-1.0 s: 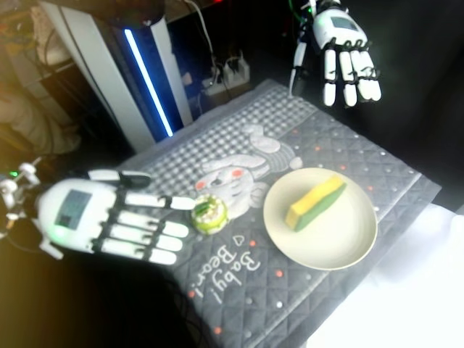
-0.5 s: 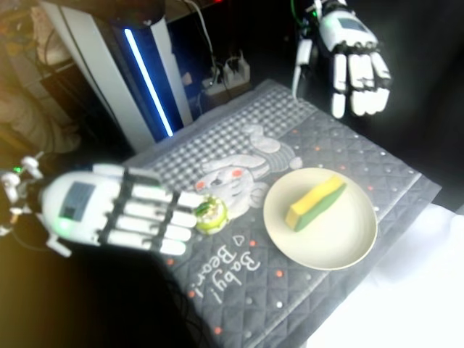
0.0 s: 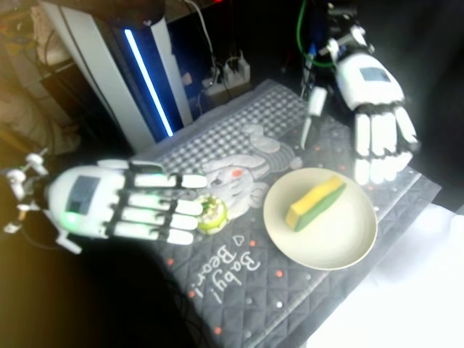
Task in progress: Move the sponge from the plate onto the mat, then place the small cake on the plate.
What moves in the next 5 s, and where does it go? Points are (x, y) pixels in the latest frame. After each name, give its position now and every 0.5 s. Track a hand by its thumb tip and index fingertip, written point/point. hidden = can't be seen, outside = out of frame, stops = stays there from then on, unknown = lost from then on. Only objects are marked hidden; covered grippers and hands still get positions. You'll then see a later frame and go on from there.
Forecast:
yellow and green sponge: (315, 203) (315, 203) (311, 167) (285, 123) (286, 130) stops
left robot hand: (162, 168)/(206, 181) (165, 167)/(210, 181) (165, 166)/(210, 181) (167, 165)/(210, 180) (167, 170)/(210, 181) (179, 173)/(230, 178) (198, 183)/(250, 193) (201, 197)/(241, 207) (186, 216)/(215, 226) (268, 202)/(298, 207) (290, 196)/(321, 194)
right robot hand: (303, 147)/(362, 183) (315, 181)/(342, 213) (321, 147)/(340, 173) (297, 106)/(302, 128) (295, 115)/(299, 140) (276, 105)/(305, 118) (266, 96)/(318, 100) (271, 100)/(320, 105) (269, 104)/(314, 113) (266, 105)/(312, 117) (264, 108)/(306, 122)

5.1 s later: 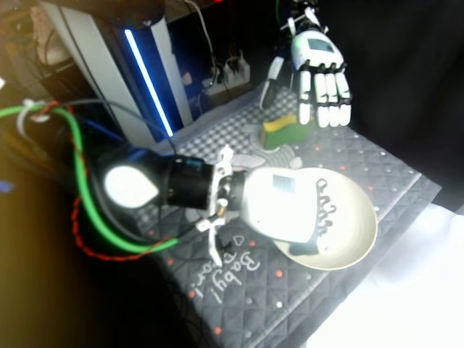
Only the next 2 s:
left robot hand: (291, 196)/(323, 192) (291, 192)/(333, 192) (278, 187)/(338, 194) (215, 180)/(281, 190) (144, 166)/(179, 185)
right robot hand: (264, 108)/(304, 123) (265, 108)/(306, 125) (267, 106)/(308, 121) (273, 89)/(327, 88) (278, 61)/(355, 30)

